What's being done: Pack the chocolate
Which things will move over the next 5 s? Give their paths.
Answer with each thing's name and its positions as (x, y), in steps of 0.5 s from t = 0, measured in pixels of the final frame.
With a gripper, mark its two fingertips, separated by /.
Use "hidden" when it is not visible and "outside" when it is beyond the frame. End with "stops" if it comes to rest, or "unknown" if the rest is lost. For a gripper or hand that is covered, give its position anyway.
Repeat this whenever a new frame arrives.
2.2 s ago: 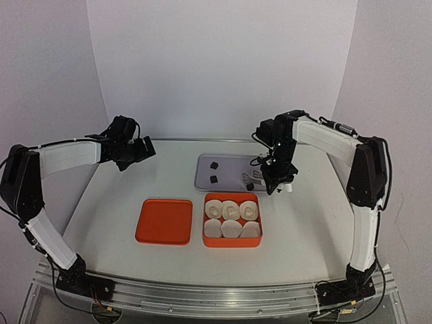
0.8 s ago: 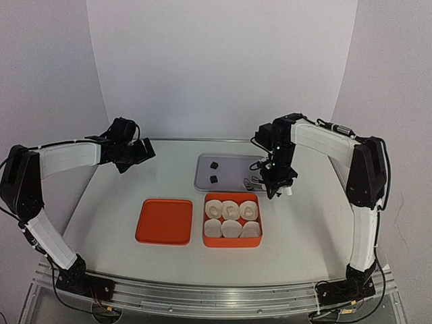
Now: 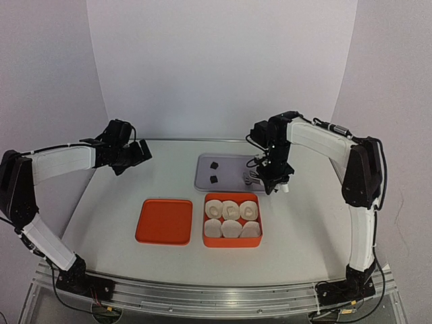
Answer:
dark chocolate piece: (248, 180) (247, 168) (239, 188) (240, 210) (247, 223) (248, 228) (248, 230) stops
white-handled metal tongs: (266, 182) (267, 174) (261, 198) (262, 220) (271, 233) (271, 236) (269, 238) (269, 238) (267, 236) (263, 229) (252, 198)
robot's left gripper: (127, 165)/(149, 153) (127, 163)/(149, 151) (132, 159)/(154, 149) (133, 161)/(155, 152) (134, 165)/(155, 156) (134, 168)/(155, 160) (133, 168)/(154, 159) (130, 168)/(152, 159) stops
robot's right gripper: (268, 193)/(274, 191) (268, 184)/(275, 182) (256, 209)/(263, 207) (267, 232)/(275, 231) (271, 247)/(279, 245) (271, 248)/(279, 246) (269, 251)/(277, 249) (269, 251)/(277, 249) (267, 250)/(278, 247) (265, 245)/(274, 242) (248, 199)/(258, 197)

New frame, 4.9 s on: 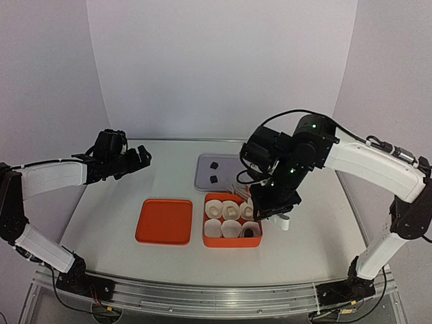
dark chocolate piece: (213, 180) (213, 180) (213, 180) (214, 179) (215, 179) (215, 179) (216, 176) (219, 171) (223, 194) (228, 217) (233, 227)
white-handled metal tongs: (258, 206) (236, 177) (227, 181) (226, 184) (227, 181) (228, 181) (231, 183) (236, 178) (248, 203) (254, 223) (257, 233)
robot's right gripper: (255, 218)/(266, 216) (236, 186)/(245, 184) (228, 193)/(237, 191) (228, 196)/(236, 194) (228, 191)/(237, 188) (231, 191)/(240, 189) (233, 196)/(239, 194) (239, 181)/(245, 179) (249, 215)/(256, 213) (257, 239)/(264, 237) (257, 248)/(264, 245)

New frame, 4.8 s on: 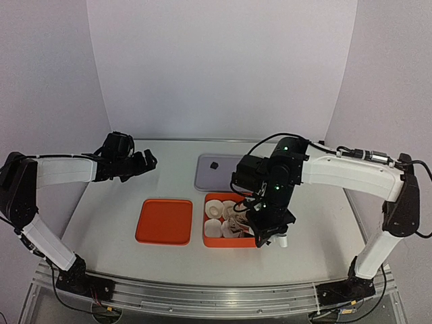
white-handled metal tongs: (257, 232) (256, 234) (255, 235) (253, 235) (253, 236) (252, 236) (255, 225) (249, 194) (233, 163) (232, 170) (232, 172)
robot's right gripper: (258, 245)/(265, 242) (256, 248)/(264, 245) (254, 245)/(261, 242) (253, 246)/(260, 244) (254, 247)/(261, 245) (253, 248)/(262, 245) (254, 246)/(263, 243) (251, 205)/(261, 202) (236, 177)/(243, 175) (234, 177)/(242, 173) (237, 181)/(244, 178)

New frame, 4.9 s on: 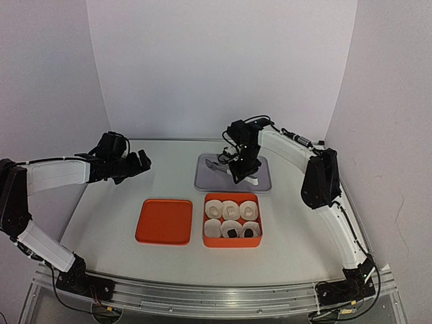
dark chocolate piece: (214, 165) (214, 164) (208, 163) (210, 190) (214, 214) (213, 222) (214, 226) (214, 229) (214, 233) stops
white-handled metal tongs: (232, 172) (233, 171) (233, 173) (241, 198) (248, 220) (246, 226) (244, 228) (244, 229) (248, 224) (271, 203) (309, 192)
robot's left gripper: (128, 172)/(149, 162) (127, 172)/(149, 162) (129, 171)/(150, 160) (130, 171)/(151, 161) (130, 172)/(151, 161) (129, 172)/(150, 161) (129, 172)/(150, 161) (128, 173)/(149, 163) (127, 174)/(148, 163) (127, 176)/(148, 165) (124, 194)/(145, 184)
robot's right gripper: (237, 182)/(244, 178) (237, 181)/(242, 178) (239, 181)/(244, 178) (259, 224)/(264, 221) (253, 233)/(258, 230) (250, 239)/(255, 237) (248, 242)/(253, 239) (246, 242)/(254, 239) (247, 241)/(254, 237) (270, 213)/(278, 210) (304, 207)/(312, 207)

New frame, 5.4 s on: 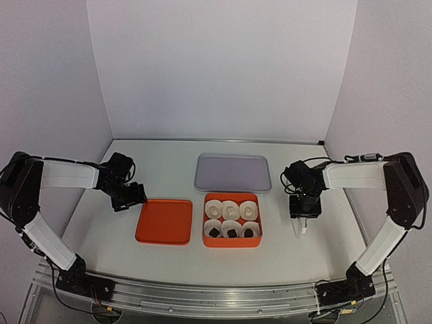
orange square lid: (165, 221) (165, 221) (165, 215) (163, 198) (166, 202) (168, 208) (170, 210) (168, 208) (171, 201) (211, 177) (239, 169)
robot's left gripper: (128, 207)/(146, 201) (136, 215)/(145, 213) (144, 212)/(144, 212) (135, 191)/(135, 191) (145, 199)/(145, 199) (147, 205)/(148, 205) (151, 206)/(151, 206) (153, 207)/(153, 207) (145, 181)/(168, 176) (124, 124)/(150, 115) (163, 155)/(182, 148)
robot's right gripper: (294, 216)/(306, 216) (288, 210)/(311, 212) (289, 197)/(313, 200) (249, 190)/(265, 174) (215, 198)/(217, 168) (201, 205)/(197, 177) (198, 214)/(191, 193) (192, 205)/(191, 201) (197, 210)/(196, 208) (222, 169)/(223, 168) (253, 170)/(254, 172)

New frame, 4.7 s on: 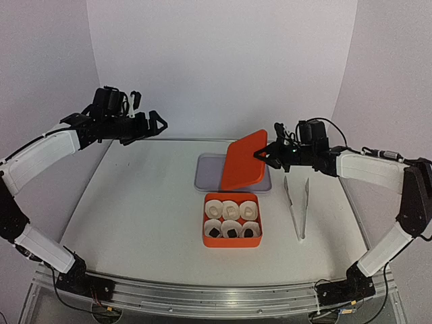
orange square lid: (244, 161) (235, 176) (226, 193) (225, 204) (229, 206) (231, 209) (231, 212) (231, 214) (233, 214) stops
robot's left gripper: (144, 134)/(166, 126) (171, 165)/(188, 157) (179, 185)/(197, 178) (184, 198)/(202, 192) (191, 206)/(207, 201) (201, 211)/(213, 208) (203, 212)/(214, 209) (205, 213)/(215, 211) (206, 209)/(219, 207) (208, 212)/(222, 211) (210, 211)/(225, 211)
robot's right gripper: (254, 156)/(255, 157) (252, 175)/(252, 177) (241, 187)/(241, 188) (241, 196)/(242, 197) (245, 196)/(245, 197) (249, 197)/(250, 202) (256, 201)/(260, 211) (266, 208)/(277, 219) (253, 206)/(266, 217) (253, 210)/(263, 218) (254, 212)/(263, 219)

